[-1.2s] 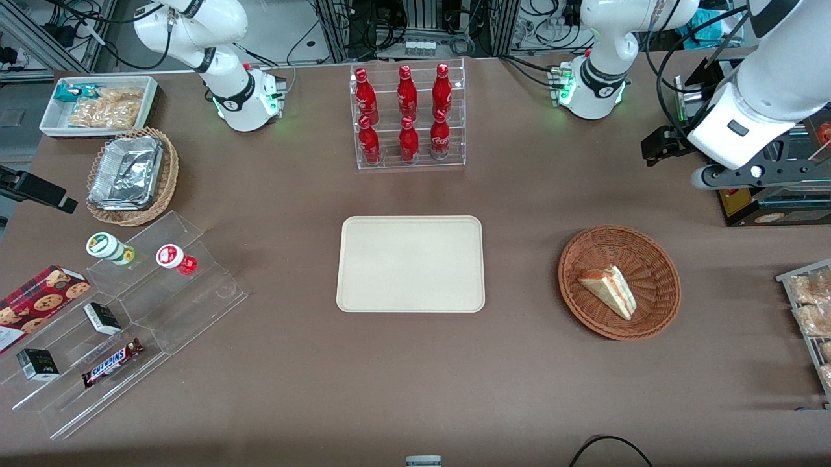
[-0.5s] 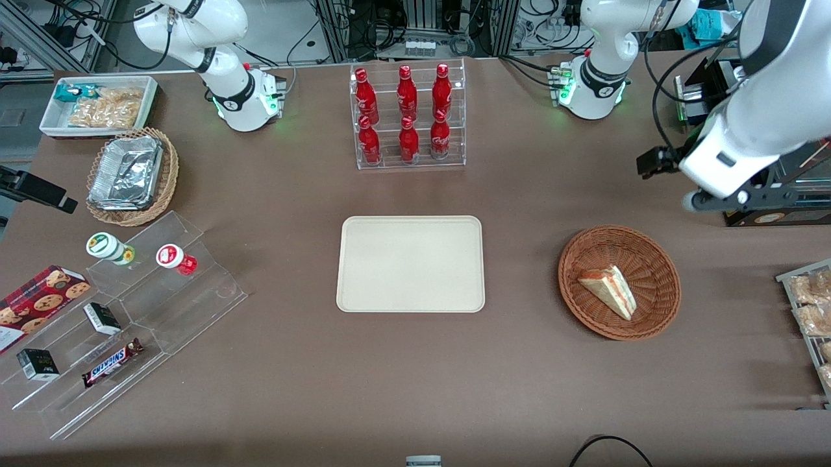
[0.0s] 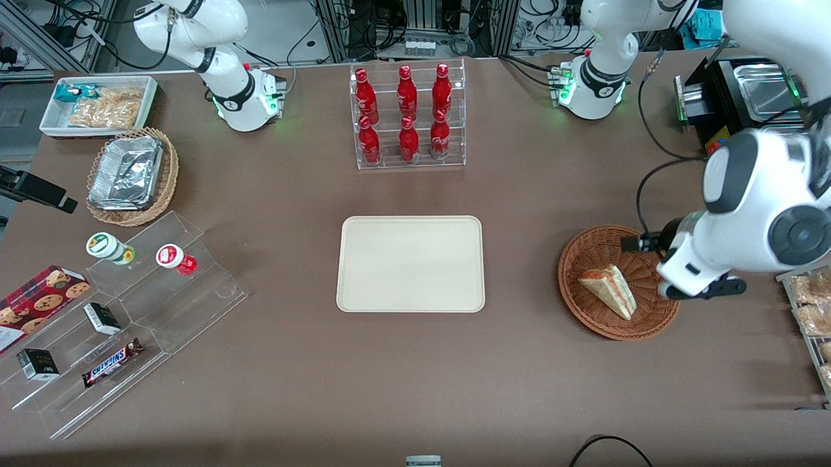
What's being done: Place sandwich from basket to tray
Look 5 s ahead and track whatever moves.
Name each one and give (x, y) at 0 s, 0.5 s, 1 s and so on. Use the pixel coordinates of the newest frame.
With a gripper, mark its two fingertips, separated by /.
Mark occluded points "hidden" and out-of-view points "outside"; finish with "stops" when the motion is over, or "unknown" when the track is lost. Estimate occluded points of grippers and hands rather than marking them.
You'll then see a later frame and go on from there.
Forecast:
triangular sandwich: (609, 291) (609, 291) (609, 291) (609, 291) (609, 291) (599, 294) (526, 286) (447, 268) (416, 260) stops
gripper: (627, 243)/(671, 238) (609, 275)/(643, 256) (602, 283)/(630, 261) (595, 289)/(620, 266) (596, 284)/(609, 272) (600, 287)/(607, 281) (511, 260)/(520, 256) (436, 244)/(445, 243) (407, 236)/(414, 236) (406, 241)/(419, 241) (399, 247)/(433, 248)

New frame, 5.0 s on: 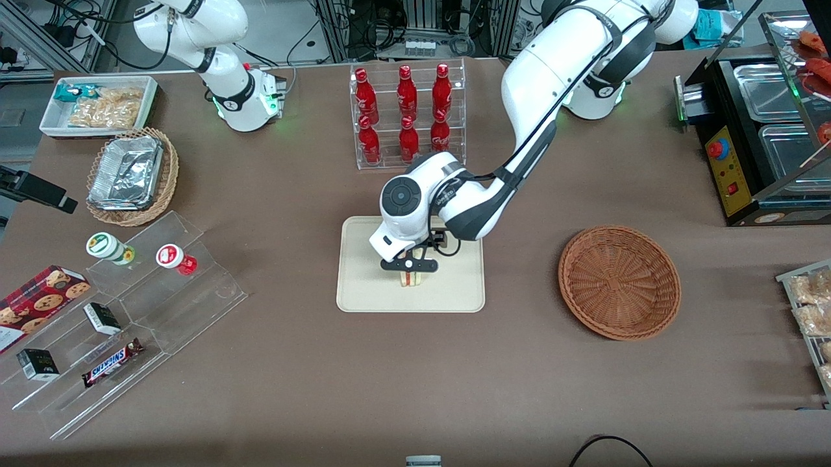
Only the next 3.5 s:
gripper: (400, 246)/(433, 247) (408, 257)/(446, 256) (487, 250)/(533, 246) (622, 196)/(677, 192) (640, 189)/(696, 184) (651, 165)/(706, 157) (660, 161)/(713, 152) (652, 159)/(705, 152)

